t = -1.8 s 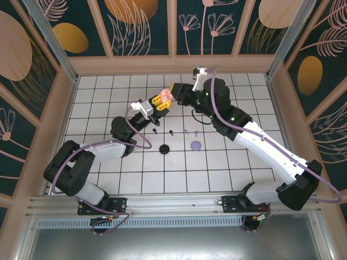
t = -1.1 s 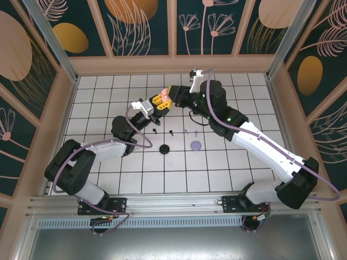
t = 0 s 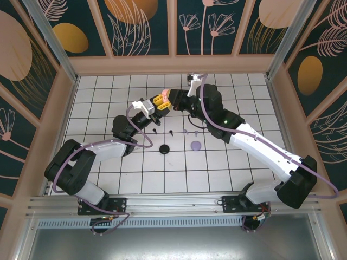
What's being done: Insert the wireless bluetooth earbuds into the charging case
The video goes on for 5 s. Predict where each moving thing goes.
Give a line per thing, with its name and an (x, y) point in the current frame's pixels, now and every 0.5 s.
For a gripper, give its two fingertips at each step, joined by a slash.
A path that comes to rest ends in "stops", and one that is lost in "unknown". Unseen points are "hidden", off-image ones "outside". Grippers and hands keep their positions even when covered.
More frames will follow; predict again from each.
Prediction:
pink charging case: (167, 95) (167, 96) (169, 98) (171, 104) (165, 104) hidden hidden hidden hidden (163, 113) (163, 113)
robot's left gripper: (169, 97)/(171, 100) (168, 97)/(171, 100) (170, 100)/(172, 103) (172, 105)/(174, 108) (166, 103)/(169, 106) (157, 107)/(160, 108) (163, 112)/(166, 112) (163, 114)/(165, 113) (157, 115)/(164, 113) (143, 105)/(153, 102) (128, 96)/(142, 93)
robot's right gripper: (169, 92)/(171, 92) (170, 92)/(179, 92) (174, 71)/(175, 71) (166, 89)/(166, 89) (200, 96)/(201, 97) (201, 124)/(204, 125) (200, 123)/(205, 125) (199, 122)/(206, 124) (198, 120)/(207, 124) (188, 125)/(199, 128) (173, 142)/(185, 143)

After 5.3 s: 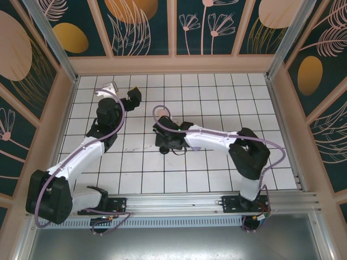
robot's left gripper: (117, 93)/(135, 88) (103, 96)/(121, 87) (102, 96)/(119, 87) (103, 97)/(120, 88) (116, 96)/(133, 92) (139, 103)/(151, 106) (154, 107)/(162, 113) (157, 106)/(162, 110) (159, 103)/(163, 106) (160, 101)/(163, 103) (161, 100)/(164, 102)
robot's right gripper: (161, 141)/(174, 143) (159, 145)/(172, 146) (159, 147)/(170, 148) (160, 148)/(168, 148) (163, 139)/(171, 141) (178, 101)/(186, 105) (172, 91)/(179, 95) (167, 94)/(173, 99) (160, 98)/(166, 103) stops

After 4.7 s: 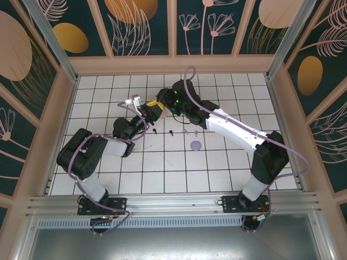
robot's left gripper: (161, 101)/(163, 102) (162, 100)/(164, 102) (160, 102)/(164, 104) (161, 102)/(163, 104) (161, 103)/(163, 104) (165, 102)/(166, 103) (175, 103)/(176, 105) (177, 106)/(177, 108) stops
robot's right gripper: (159, 96)/(165, 101) (158, 96)/(164, 102) (159, 97)/(164, 103) (159, 98)/(165, 103) (159, 97)/(166, 103) (191, 82)/(199, 90) (186, 111)/(194, 109) (180, 109)/(187, 106) (189, 103)/(195, 102) (184, 104)/(189, 101) (181, 106)/(186, 103)

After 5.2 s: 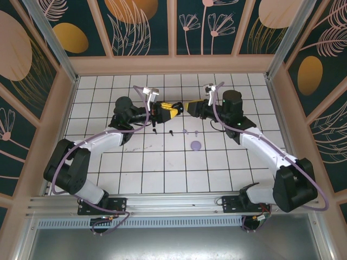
robot's left gripper: (176, 109)/(177, 111) (176, 108)/(176, 110) (176, 108)/(176, 110) (176, 108)/(176, 110) (176, 108)/(176, 110) (176, 107)/(176, 110) (172, 102)/(176, 110) (169, 97)/(175, 108) (172, 108)/(175, 116) (175, 110)/(177, 116) (177, 114)/(177, 117)
robot's right gripper: (185, 104)/(191, 103) (190, 105)/(195, 103) (181, 110)/(185, 108) (181, 108)/(184, 107) (181, 107)/(182, 106) (181, 106)/(181, 106) (183, 102)/(184, 102) (185, 106)/(185, 106) (186, 110)/(186, 109) (183, 111)/(183, 111) (182, 111)/(182, 110)

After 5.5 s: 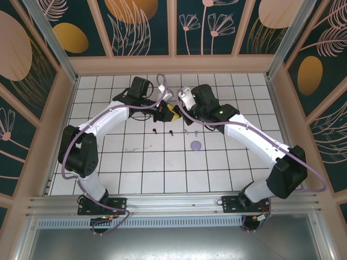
black charging case: (177, 112) (157, 103) (138, 95) (122, 90) (112, 88) (112, 88) (112, 89) (112, 89) (115, 89) (127, 92) (142, 101)
robot's left gripper: (177, 114)/(178, 116) (169, 111)/(170, 113) (142, 98)/(145, 100) (122, 90)/(126, 91) (114, 89)/(118, 89) (114, 89)/(118, 89) (114, 90)/(118, 90) (114, 90)/(118, 90) (115, 90)/(119, 90) (130, 92)/(134, 94) (145, 106)/(148, 108)
robot's right gripper: (182, 110)/(183, 109) (189, 100)/(198, 95) (174, 119)/(182, 118) (155, 125)/(162, 124) (151, 128)/(158, 126) (152, 130)/(158, 128) (152, 130)/(157, 128) (152, 130)/(156, 129) (153, 130)/(155, 129) (164, 113)/(165, 112) (178, 96)/(179, 96)

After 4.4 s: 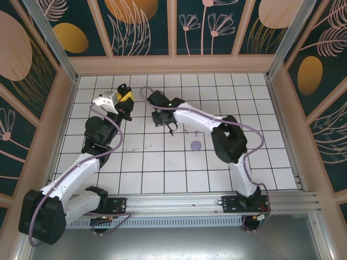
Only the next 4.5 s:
black charging case: (124, 90) (139, 100) (155, 104) (166, 106) (169, 104) (170, 104) (170, 105) (171, 105) stops
robot's left gripper: (126, 92)/(130, 93) (141, 101)/(144, 104) (158, 114)/(161, 117) (170, 105)/(172, 109) (173, 104)/(175, 108) stops
robot's right gripper: (161, 120)/(163, 120) (175, 98)/(177, 98) (182, 91)/(184, 91) (180, 93)/(182, 93) (172, 99)/(173, 98) (169, 99)/(170, 98) (169, 99)/(170, 98) (170, 100)/(171, 100) (172, 100)/(173, 99) (171, 93)/(172, 93)

